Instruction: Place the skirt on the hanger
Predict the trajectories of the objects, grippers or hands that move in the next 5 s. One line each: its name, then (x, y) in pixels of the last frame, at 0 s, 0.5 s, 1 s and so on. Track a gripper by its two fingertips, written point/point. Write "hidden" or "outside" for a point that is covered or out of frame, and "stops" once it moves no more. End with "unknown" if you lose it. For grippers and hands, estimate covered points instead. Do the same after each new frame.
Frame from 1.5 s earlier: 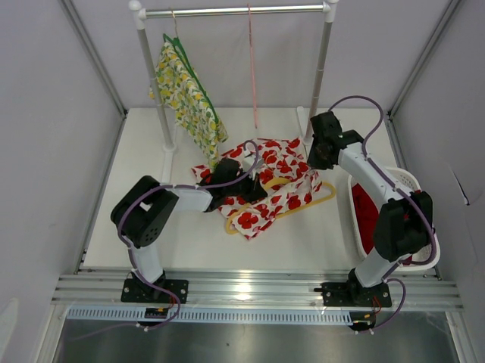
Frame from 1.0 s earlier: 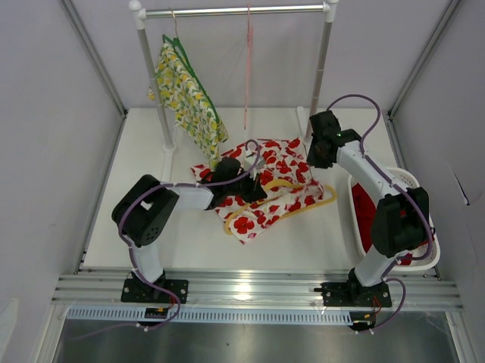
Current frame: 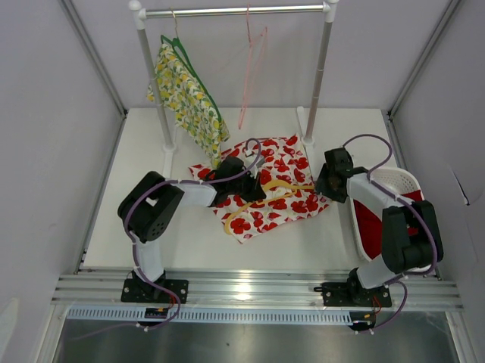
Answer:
red floral skirt: (264, 185) (263, 185) (263, 185) (266, 187) (266, 189) (262, 191) (254, 194) (256, 191) (258, 188) (259, 188) (263, 191)
yellow hanger: (276, 197) (276, 198) (277, 199) (274, 196) (270, 194) (263, 195) (255, 197) (258, 193) (259, 190) stops
robot's left gripper: (264, 197)/(264, 197) (264, 197)/(264, 197) (262, 195)/(262, 195) (260, 193)/(260, 193) (259, 192)/(259, 192) (253, 195)/(253, 195) (245, 200)/(245, 200) (249, 195)/(249, 195) stops
robot's right gripper: (318, 193)/(332, 198) (321, 195)/(325, 196) (319, 170)/(320, 170) (325, 187)/(325, 187) (319, 190)/(342, 196) (300, 199)/(316, 201) (300, 210)/(307, 212) (256, 226)/(268, 222) (236, 248)/(248, 239) (241, 249)/(241, 248) (251, 253)/(252, 253)

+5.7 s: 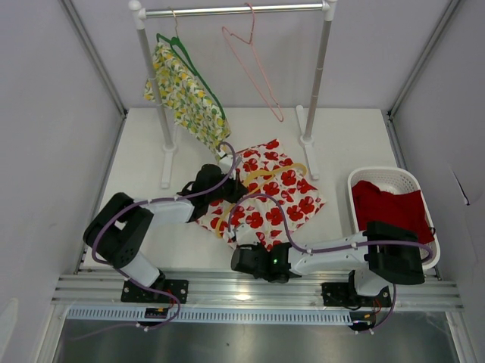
red floral skirt: (261, 195) (255, 203) (253, 206) (253, 209) (255, 209) (257, 209) (246, 195) (228, 188) (222, 166) (220, 136) (217, 114)
yellow hanger: (256, 188) (246, 194) (244, 196) (242, 197) (241, 197) (242, 195) (234, 181) (217, 168) (211, 141) (209, 109) (204, 89)
green hanger: (189, 72) (187, 74) (185, 76) (183, 76) (180, 75) (179, 74) (178, 72) (178, 71) (177, 70) (177, 70) (179, 73)
robot's left gripper: (246, 190)/(246, 190) (241, 196)/(241, 196) (237, 200)/(237, 200) (236, 201)/(236, 201) (234, 202)/(234, 202) (238, 199)/(238, 199) (233, 181)/(233, 181) (214, 168)/(214, 168) (207, 130)/(207, 130) (206, 100)/(206, 100) (203, 79)/(203, 79)
robot's right gripper: (252, 265)/(257, 261) (281, 188)/(303, 189) (306, 188)/(324, 194) (310, 197)/(313, 198) (315, 195)/(319, 196) (317, 193)/(321, 194) (310, 183)/(329, 189) (311, 154)/(332, 161) (313, 150)/(334, 156) (316, 148)/(337, 155) (318, 147)/(340, 153)

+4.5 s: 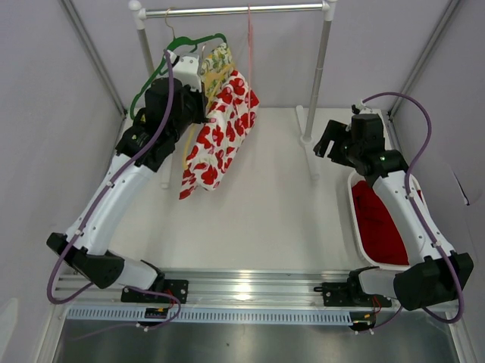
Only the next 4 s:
red floral skirt: (220, 133) (217, 113) (217, 103) (214, 96) (220, 86) (222, 96) (218, 103) (217, 102) (220, 99)
yellow hanger: (208, 106) (204, 87) (204, 78) (200, 70) (206, 61) (208, 69) (206, 75) stops
robot's left gripper: (206, 99)/(206, 99) (203, 78)/(203, 78) (204, 68)/(204, 68) (197, 63)/(197, 63) (201, 46)/(201, 46) (210, 61)/(210, 61) (190, 62)/(212, 61) (178, 111)/(200, 114) (184, 164)/(203, 170)
robot's right gripper: (316, 148)/(337, 155) (318, 147)/(340, 153) (318, 147)/(339, 154) (318, 147)/(339, 153) (319, 146)/(340, 153) (319, 148)/(340, 154) (319, 147)/(341, 154) (324, 151)/(348, 158) (325, 163)/(349, 171)

